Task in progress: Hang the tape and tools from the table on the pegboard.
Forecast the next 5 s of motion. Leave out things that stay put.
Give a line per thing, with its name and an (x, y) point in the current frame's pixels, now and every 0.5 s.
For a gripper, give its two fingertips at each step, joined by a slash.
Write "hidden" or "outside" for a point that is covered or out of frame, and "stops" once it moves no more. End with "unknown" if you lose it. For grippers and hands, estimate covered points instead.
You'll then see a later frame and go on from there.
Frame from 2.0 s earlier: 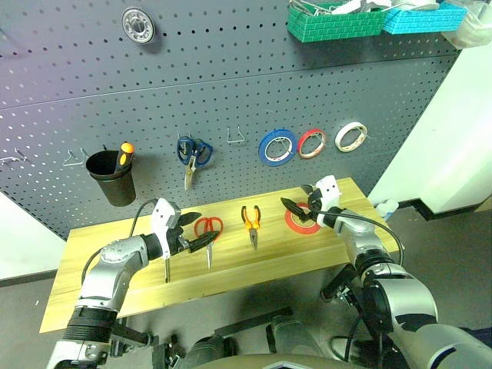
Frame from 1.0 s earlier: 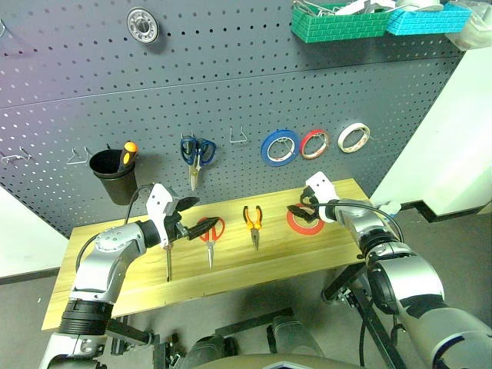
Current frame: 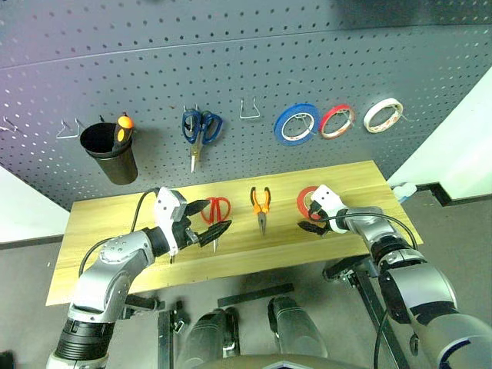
wide red tape roll: (316, 203) (325, 199) (322, 198) (320, 197) (319, 189) (331, 177) (362, 166) (349, 151) (331, 141) (333, 137) (326, 140)
orange and black pliers: (261, 209) (268, 204) (268, 204) (268, 204) (267, 204) (265, 211) (248, 216) (243, 218) (244, 218) (255, 218) (255, 218)
red-handled scissors: (215, 219) (221, 211) (221, 211) (219, 211) (219, 211) (219, 219) (203, 230) (200, 233) (201, 233) (211, 230) (211, 230)
left gripper: (211, 201)/(232, 221) (209, 208)/(231, 225) (204, 203)/(227, 221) (202, 199)/(224, 218) (198, 198)/(217, 222) (191, 184)/(210, 211) (197, 173)/(212, 199) (197, 178)/(214, 204) (194, 182)/(214, 209) (192, 183)/(212, 210) (191, 186)/(211, 213)
right gripper: (298, 224)/(311, 208) (303, 221)/(316, 204) (313, 214)/(317, 208) (312, 211)/(316, 208) (307, 198)/(314, 192) (319, 186)/(327, 181) (347, 175)/(357, 171) (334, 161)/(344, 156) (316, 151)/(326, 145) (315, 151)/(326, 145) (307, 156)/(330, 139)

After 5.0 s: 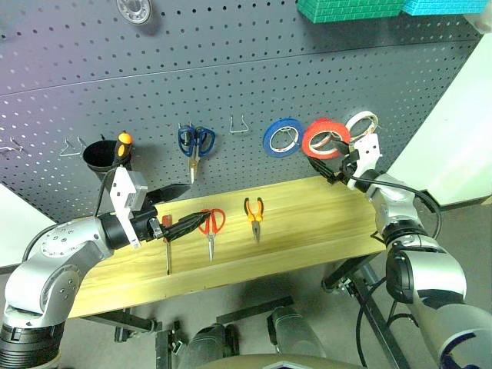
wide red tape roll: (326, 140) (330, 141) (342, 140) (355, 139) (367, 138) (369, 136) (378, 136) stops
orange and black pliers: (255, 218) (258, 218) (261, 216) (266, 214) (271, 211) (271, 209) (274, 208) stops
red-handled scissors: (211, 230) (214, 230) (217, 226) (221, 222) (225, 218) (225, 216) (228, 214) stops
left gripper: (191, 186)/(211, 213) (190, 188)/(210, 214) (181, 192)/(203, 218) (171, 197)/(194, 221) (161, 201)/(186, 224) (154, 199)/(181, 224) (149, 202)/(177, 227) (149, 201)/(178, 226) (155, 200)/(181, 226) stops
right gripper: (307, 156)/(330, 139) (292, 195)/(304, 178) (280, 194)/(297, 181) (271, 201)/(290, 193) (262, 208)/(283, 205) (262, 207)/(283, 205) (263, 206)/(284, 204) (268, 207)/(282, 206) (268, 213)/(281, 211) (271, 213)/(283, 211) (264, 211)/(284, 210)

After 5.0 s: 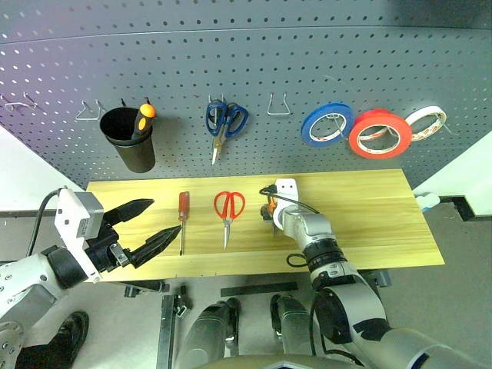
wide red tape roll: (381, 136) (381, 136) (379, 136) (378, 136) (378, 136) (374, 135) (365, 135) (349, 135) (346, 136) stops
orange and black pliers: (275, 207) (274, 206) (274, 206) (270, 205) (277, 205) (286, 204) (292, 174) (290, 145) (278, 117) (262, 92) (262, 76)
red-handled scissors: (228, 214) (228, 214) (228, 214) (228, 214) (228, 214) (227, 214) (223, 215) (217, 220) stops
left gripper: (155, 201)/(181, 226) (154, 199)/(181, 224) (155, 198)/(182, 223) (155, 199)/(181, 225) (158, 195)/(183, 220) (162, 190)/(186, 214) (165, 184)/(187, 207) (165, 174)/(188, 197) (168, 176)/(191, 199) (170, 179)/(193, 201) (169, 181)/(194, 204)
right gripper: (264, 211)/(284, 210) (261, 206)/(283, 205) (267, 208)/(281, 206) (264, 207)/(277, 204) (271, 205)/(283, 203) (278, 204)/(290, 201) (283, 175)/(298, 171) (280, 149)/(298, 145) (266, 122)/(286, 117) (250, 99)/(271, 94) (250, 80)/(272, 76)

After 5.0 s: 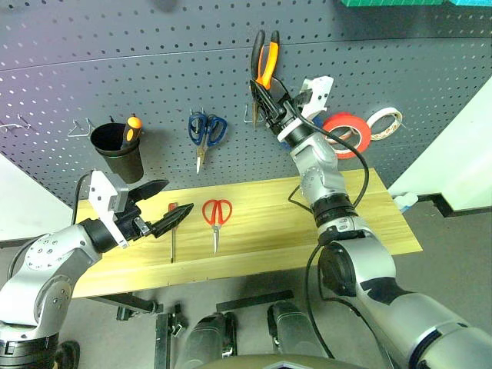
wide red tape roll: (344, 137) (346, 137) (348, 137) (351, 139) (353, 139) (352, 139) (353, 139) (354, 139) (357, 140) (363, 141) (369, 143)
orange and black pliers: (262, 76) (261, 73) (263, 72) (264, 78) (259, 94) (261, 109) (263, 110) (264, 110) (267, 110) (272, 110) (280, 110)
red-handled scissors: (217, 221) (217, 221) (219, 220) (221, 220) (221, 220) (221, 220) (221, 220) (221, 220) (223, 220) (226, 219) (229, 218)
left gripper: (169, 181)/(194, 204) (170, 183)/(194, 204) (167, 186)/(192, 208) (166, 187)/(192, 209) (165, 187)/(190, 208) (165, 187)/(191, 209) (166, 186)/(192, 208) (166, 185)/(192, 208) (165, 185)/(191, 207) (163, 185)/(189, 206) (169, 197)/(198, 203)
right gripper: (250, 80)/(272, 76) (249, 75)/(272, 72) (251, 73)/(273, 71) (251, 80)/(274, 77) (248, 96)/(270, 90) (245, 109)/(275, 98) (243, 88)/(277, 75) (241, 67)/(278, 52) (245, 88)/(273, 71) (224, 186)/(234, 155) (271, 207)/(278, 175)

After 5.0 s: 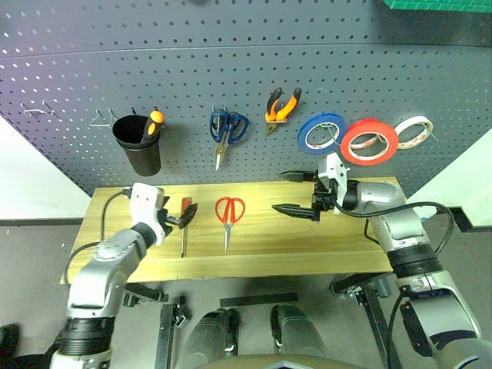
wide red tape roll: (369, 143) (368, 140) (369, 134) (366, 129) (365, 125) (367, 124) stops
orange and black pliers: (280, 110) (278, 107) (276, 101) (271, 96) (268, 92) (270, 91) stops
red-handled scissors: (229, 218) (227, 217) (224, 213) (221, 212) (219, 211) (220, 208) (222, 201) (221, 197) (215, 193) (218, 192) (225, 181)
left gripper: (169, 197)/(198, 203) (196, 208)/(228, 208) (202, 215)/(229, 217) (204, 218)/(228, 220) (209, 221)/(224, 223) (214, 220)/(219, 221) (214, 215)/(219, 217) (211, 212)/(216, 214) (207, 204)/(211, 207) (208, 200)/(212, 202) (213, 190)/(218, 192)
right gripper: (271, 207)/(278, 175) (271, 198)/(280, 168) (273, 195)/(283, 165) (275, 192)/(287, 162) (278, 188)/(290, 160) (279, 189)/(292, 160) (281, 199)/(289, 169) (286, 208)/(291, 175) (295, 205)/(295, 175) (311, 198)/(307, 170) (322, 203)/(321, 174)

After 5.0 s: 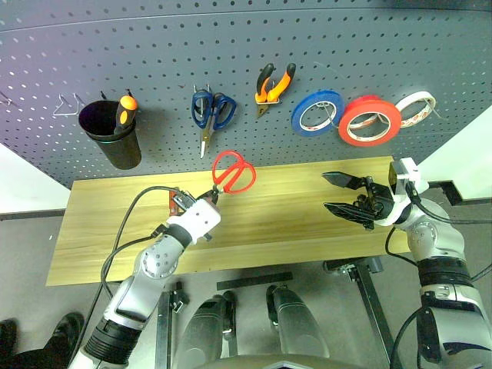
wide red tape roll: (370, 123) (366, 123) (365, 124) (365, 125) (362, 125) (353, 123) (355, 125) (356, 125) (356, 125) (358, 124) (359, 121)
orange and black pliers: (271, 90) (270, 91) (270, 92) (270, 93) (267, 94) (259, 95) (262, 95) (264, 95) (263, 95) (264, 93) (264, 89)
red-handled scissors: (225, 181) (221, 165) (210, 148) (206, 139) (208, 132) (199, 137) (205, 135) (208, 133) (206, 132) (204, 131) (204, 128)
left gripper: (214, 189)/(218, 191) (207, 172)/(213, 175) (195, 157)/(201, 161) (191, 148)/(199, 154) (189, 144)/(209, 156) (179, 151)/(210, 169) (176, 183)/(205, 199) (151, 210)/(184, 212) (148, 205)/(181, 205) stops
right gripper: (323, 204)/(322, 175) (326, 203)/(324, 171) (332, 192)/(329, 161) (334, 189)/(331, 159) (332, 191)/(329, 160) (330, 192)/(327, 161) (316, 207)/(311, 171) (296, 216)/(291, 182) (294, 221)/(290, 188) (295, 227)/(292, 195) (300, 234)/(296, 201)

